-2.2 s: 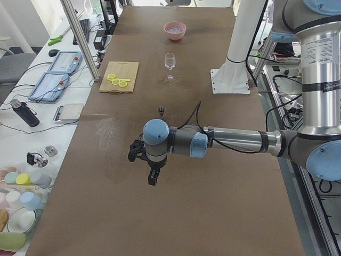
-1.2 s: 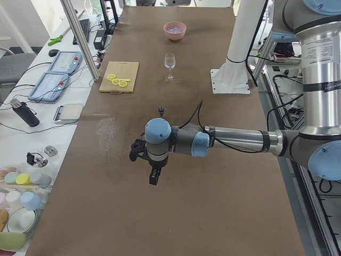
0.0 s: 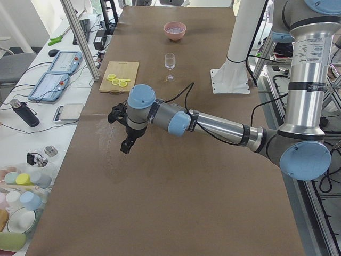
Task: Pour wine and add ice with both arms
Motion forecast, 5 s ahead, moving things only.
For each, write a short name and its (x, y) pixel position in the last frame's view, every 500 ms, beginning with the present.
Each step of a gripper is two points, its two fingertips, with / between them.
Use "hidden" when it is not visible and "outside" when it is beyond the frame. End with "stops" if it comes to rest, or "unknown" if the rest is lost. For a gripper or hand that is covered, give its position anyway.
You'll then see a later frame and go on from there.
robot's left gripper: (126, 149)/(137, 134) (119, 129)/(133, 118) (133, 118)/(144, 105) (145, 112)/(154, 101) (151, 114)/(160, 104) (155, 116)/(163, 106) (163, 114)/(169, 104) (168, 113)/(172, 102) (166, 115)/(171, 104) (165, 115)/(169, 104) (164, 117)/(168, 107)

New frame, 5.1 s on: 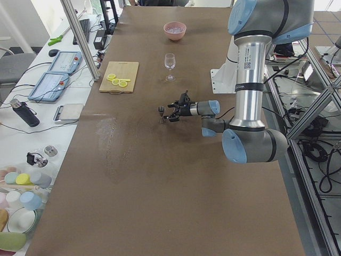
metal jigger: (161, 115) (161, 115) (161, 115) (161, 115) (161, 115) (161, 115) (161, 114) (161, 114) (162, 109) (163, 101) (165, 92)
robot's left gripper: (164, 117)/(167, 107) (161, 117)/(165, 107) (159, 120)/(162, 110) (157, 120)/(161, 111) (157, 120)/(160, 111) (157, 119)/(159, 113) (157, 118)/(158, 113) (157, 117)/(158, 113) (157, 116)/(158, 113) (157, 110)/(158, 108) (161, 94)/(163, 92)

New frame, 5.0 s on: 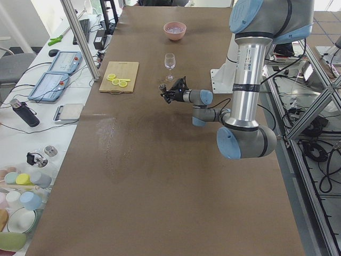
metal jigger: (165, 93) (169, 79) (169, 72) (170, 66) (170, 64) (170, 61) (171, 60) stops
robot's left gripper: (161, 95)/(163, 93) (166, 81)/(168, 79) (168, 75)/(171, 74) (166, 67)/(169, 66) (167, 67)/(170, 66) (168, 65)/(171, 64) stops

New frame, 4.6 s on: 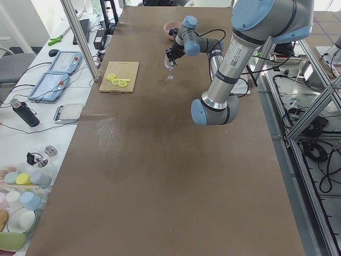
robot's left gripper: (169, 62)/(172, 62) (169, 62)/(172, 62) (168, 62)/(171, 62) (168, 62)/(170, 62) (169, 61)/(172, 62) (170, 59)/(172, 60) (169, 57)/(172, 57) (169, 57)/(172, 57) (170, 55)/(173, 55) (170, 54)/(172, 55) (168, 60)/(170, 60)

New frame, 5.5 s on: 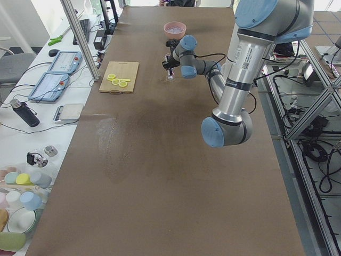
metal jigger: (169, 67) (166, 79) (159, 87) (153, 94) (151, 99) (150, 100) (150, 103) (150, 109) (151, 113) (152, 114) (154, 115)
robot's left gripper: (166, 69)/(169, 69) (164, 80)/(167, 79) (156, 89)/(158, 88) (148, 97)/(150, 95) (147, 102)/(148, 100) (150, 103)/(151, 101) (144, 102)/(145, 99) (144, 114)/(145, 112) (146, 116)/(147, 114) (149, 116)/(150, 114) (150, 118)/(151, 115)

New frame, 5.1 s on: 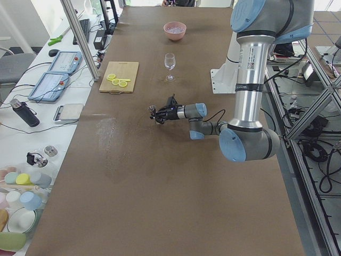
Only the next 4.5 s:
robot's left gripper: (150, 118)/(151, 115) (151, 118)/(152, 115) (151, 119)/(152, 115) (151, 120)/(154, 114) (152, 121)/(156, 111) (154, 118)/(159, 107) (156, 111)/(161, 100) (154, 107)/(161, 97) (148, 114)/(155, 103) (143, 127)/(152, 115)

